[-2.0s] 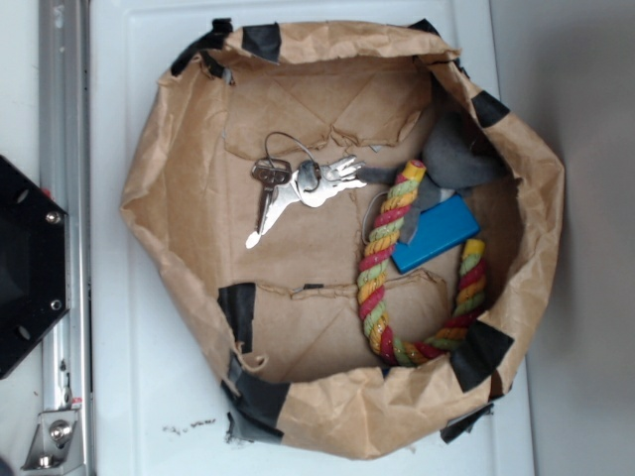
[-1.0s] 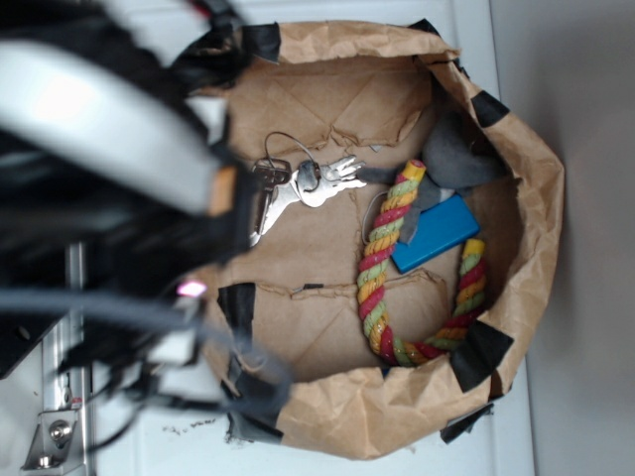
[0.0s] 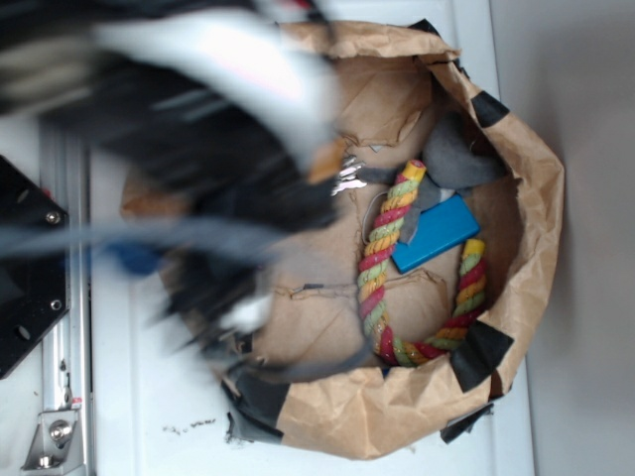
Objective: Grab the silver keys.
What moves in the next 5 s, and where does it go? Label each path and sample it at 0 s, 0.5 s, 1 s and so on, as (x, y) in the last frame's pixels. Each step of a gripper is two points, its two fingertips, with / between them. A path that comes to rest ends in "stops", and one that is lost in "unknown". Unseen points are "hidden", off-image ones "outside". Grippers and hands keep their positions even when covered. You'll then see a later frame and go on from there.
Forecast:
robot's right gripper: (281, 166)/(259, 289) (368, 134)/(337, 239) (364, 137)/(325, 228) (342, 120)/(300, 205) (327, 123)/(280, 207) (330, 125)/(284, 207) (341, 145)/(289, 214) (350, 140)/(298, 205) (343, 138)/(291, 203) (310, 136)/(270, 184) (297, 160)/(280, 181)

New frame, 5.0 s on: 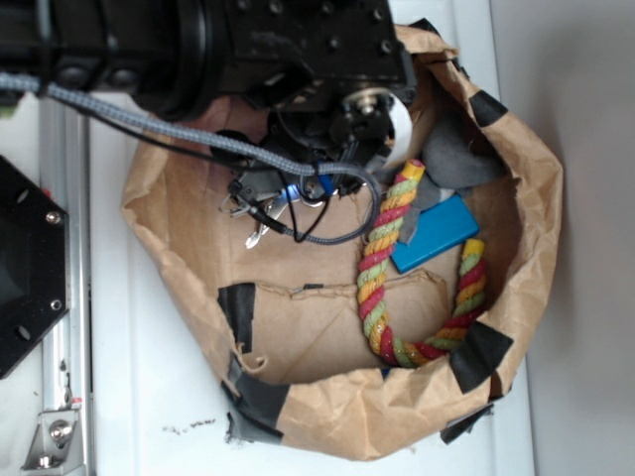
robot's right gripper: (297, 160)/(280, 181) (296, 168)/(281, 186) (295, 169)/(280, 188) (290, 157)/(273, 176) (292, 155)/(275, 175) (287, 166)/(256, 214) (288, 193)/(245, 273) (288, 194)/(246, 273) (291, 189)/(249, 269) (294, 175)/(266, 258) (283, 188)/(258, 270)

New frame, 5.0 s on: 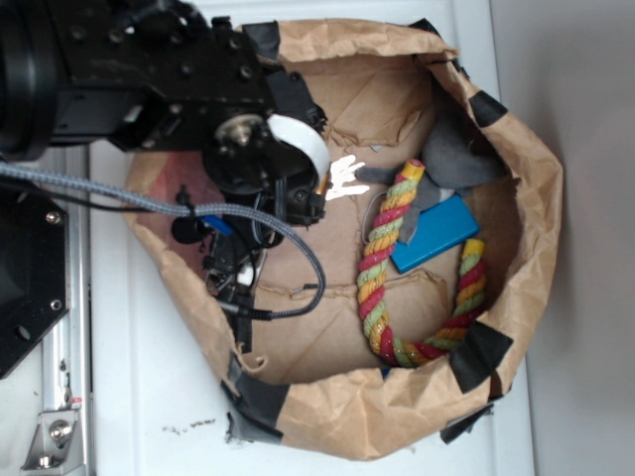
silver keys on a wire ring: (304, 193) (304, 193) (304, 193) (302, 194) (293, 197) stops
robot's right gripper: (283, 188)/(258, 270) (287, 188)/(262, 270) (315, 186)/(298, 265) (325, 190)/(311, 249) (311, 200)/(304, 226) (273, 163)/(265, 184) (292, 165)/(285, 187) (310, 171)/(299, 206) (269, 176)/(247, 248) (252, 201)/(249, 284) (257, 202)/(254, 285)

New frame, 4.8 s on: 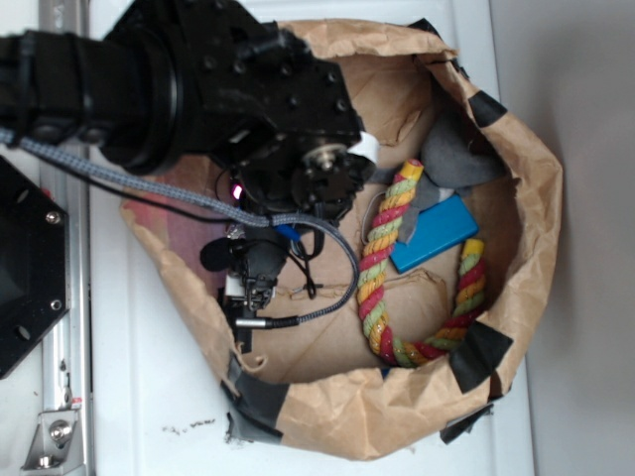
robot's right gripper: (254, 203)/(253, 286) (260, 202)/(257, 284) (281, 177)/(271, 250) (271, 182)/(259, 239) (254, 195)/(249, 218) (249, 199)/(244, 220) (273, 222)/(269, 244) (281, 244)/(271, 268) (299, 235)/(293, 259) (319, 246)/(314, 271) (323, 247)/(318, 273)

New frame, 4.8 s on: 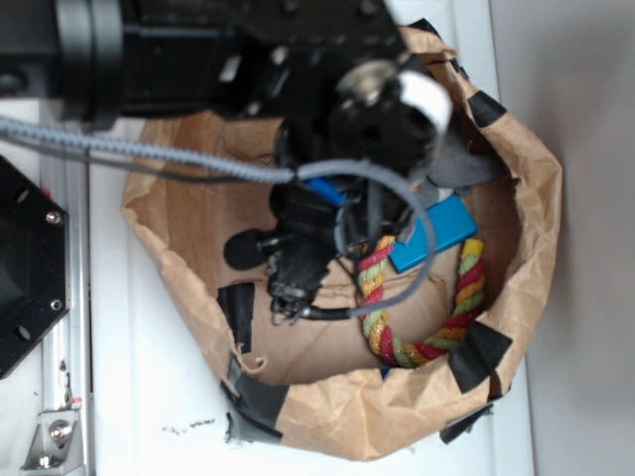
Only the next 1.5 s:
robot's right gripper: (319, 248)/(314, 273) (344, 233)/(342, 264) (342, 226)/(343, 257) (339, 230)/(341, 262)

